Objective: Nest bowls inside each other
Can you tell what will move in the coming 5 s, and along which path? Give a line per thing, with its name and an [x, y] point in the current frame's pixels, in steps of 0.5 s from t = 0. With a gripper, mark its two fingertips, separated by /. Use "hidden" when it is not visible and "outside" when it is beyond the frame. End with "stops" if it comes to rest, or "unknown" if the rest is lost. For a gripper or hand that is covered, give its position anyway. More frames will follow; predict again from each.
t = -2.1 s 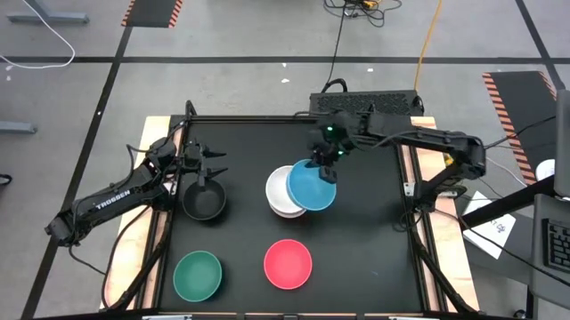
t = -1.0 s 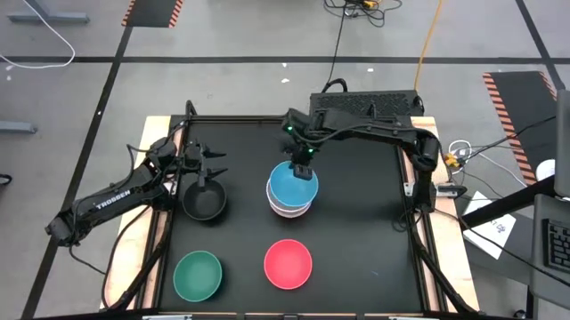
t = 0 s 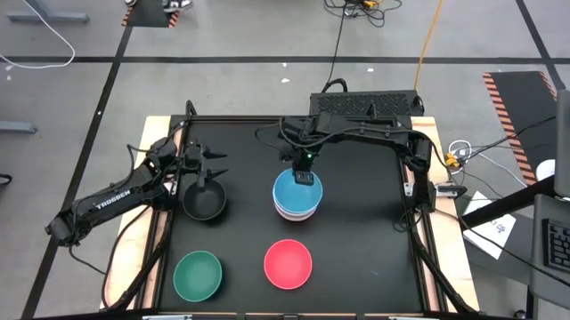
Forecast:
left gripper: [229, 170]/[227, 156] [228, 170]/[227, 156] [228, 171]/[227, 156] [228, 169]/[227, 154] [227, 165]/[226, 151] [227, 162]/[225, 148] [220, 166]/[219, 153] [214, 170]/[212, 158] [207, 175]/[206, 164] [200, 181]/[203, 169] [198, 187]/[202, 175]
right gripper: [304, 184]/[305, 179] [301, 185]/[304, 177] [298, 181]/[301, 170] [305, 180]/[308, 168] [320, 183]/[321, 171] [334, 186]/[334, 173] [336, 187]/[336, 175] stops

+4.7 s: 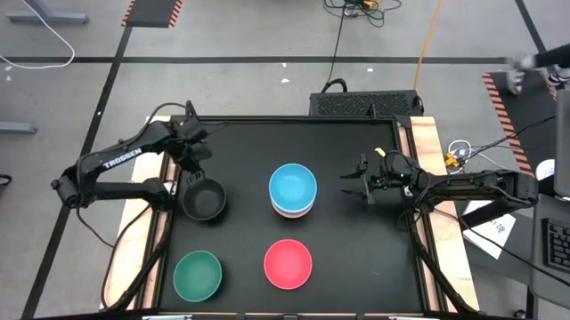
black bowl: [204, 200] [204, 200] [204, 200] [204, 200] [206, 200] [215, 198] [229, 187] [258, 179] [276, 178] [286, 183] [281, 190]
left gripper: [197, 184]/[201, 172] [199, 188]/[203, 177] [202, 189]/[206, 178] [205, 189]/[208, 179] [207, 189]/[209, 182] [208, 186]/[210, 181] [220, 175]/[222, 171] [248, 168]/[252, 163] [267, 167]/[271, 162] [279, 172]/[281, 167] [277, 181]/[279, 176]

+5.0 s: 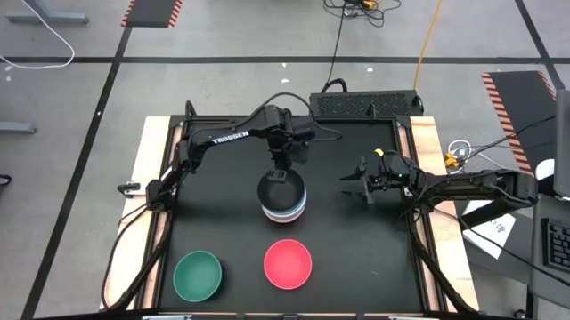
left gripper: [277, 181]/[279, 176] [279, 184]/[283, 174] [277, 185]/[283, 171] [257, 177]/[268, 166] [255, 199]/[277, 186] [256, 197]/[268, 182] [238, 193]/[243, 174] [235, 188]/[235, 169] [235, 183]/[234, 165] [236, 178]/[233, 161] [236, 175]/[233, 159]
right gripper: [340, 192]/[338, 179] [340, 192]/[339, 179] [340, 192]/[339, 180] [341, 193]/[339, 180] [341, 193]/[339, 180] [341, 193]/[339, 180] [337, 196]/[335, 181] [364, 204]/[354, 185] [359, 225]/[347, 207] [353, 246]/[341, 229] [346, 262]/[332, 245]

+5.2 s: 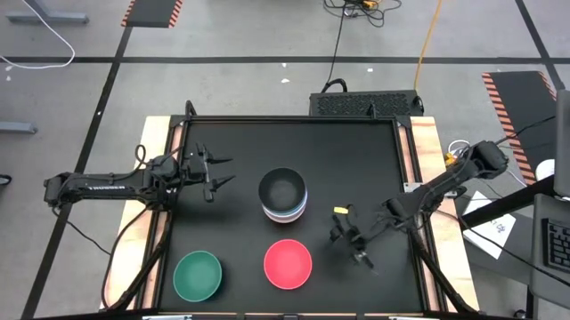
red bowl: [288, 264] [288, 264] [288, 264] [288, 264] [288, 264] [287, 264] [287, 264] [285, 242] [283, 221] [283, 201] [284, 184]
left gripper: [236, 175]/[233, 159] [237, 180]/[235, 164] [236, 182]/[235, 165] [236, 184]/[235, 167] [236, 185]/[235, 168] [235, 187]/[235, 171] stops
right gripper: [341, 260]/[326, 244] [317, 267]/[308, 245] [326, 281]/[313, 263] [316, 281]/[307, 264] [306, 281]/[300, 265] [308, 277]/[300, 265] [304, 271]/[296, 266] [303, 255]/[295, 251] [302, 238]/[295, 236] [303, 219]/[296, 217] [305, 196]/[297, 194]

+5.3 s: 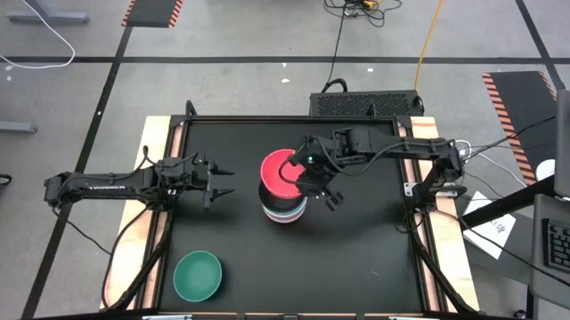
red bowl: [285, 174] [282, 179] [281, 180] [281, 186] stops
left gripper: [235, 190]/[235, 173] [235, 190]/[235, 173] [235, 192]/[235, 175] [235, 192]/[235, 176] [234, 195]/[234, 179] [230, 202]/[235, 184] [225, 206]/[234, 188] [219, 210]/[234, 192] [204, 216]/[224, 197] [198, 228]/[218, 210] [197, 243]/[214, 227]
right gripper: [306, 182]/[298, 180] [302, 188]/[295, 186] [300, 188]/[292, 187] [300, 192]/[289, 184] [300, 195]/[292, 178] [324, 190]/[317, 173] [334, 192]/[330, 177] [344, 195]/[342, 181] [348, 197]/[346, 184] stops

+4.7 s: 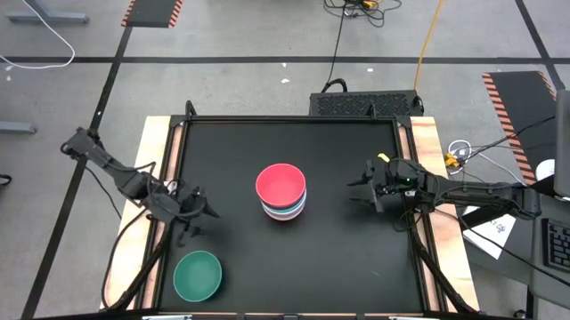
green bowl: [198, 276] [198, 276] [198, 276] [198, 276] [198, 276] [210, 255] [226, 229] [241, 203] [258, 164] [265, 159] [263, 172]
left gripper: [199, 233]/[219, 217] [195, 249]/[211, 234] [191, 266]/[202, 252] [191, 267]/[200, 255] [191, 269]/[198, 258] [203, 247]/[210, 236] [217, 219]/[225, 209] [231, 191]/[240, 181] [248, 150]/[256, 143] [254, 149]/[259, 143] [255, 164]/[259, 157]

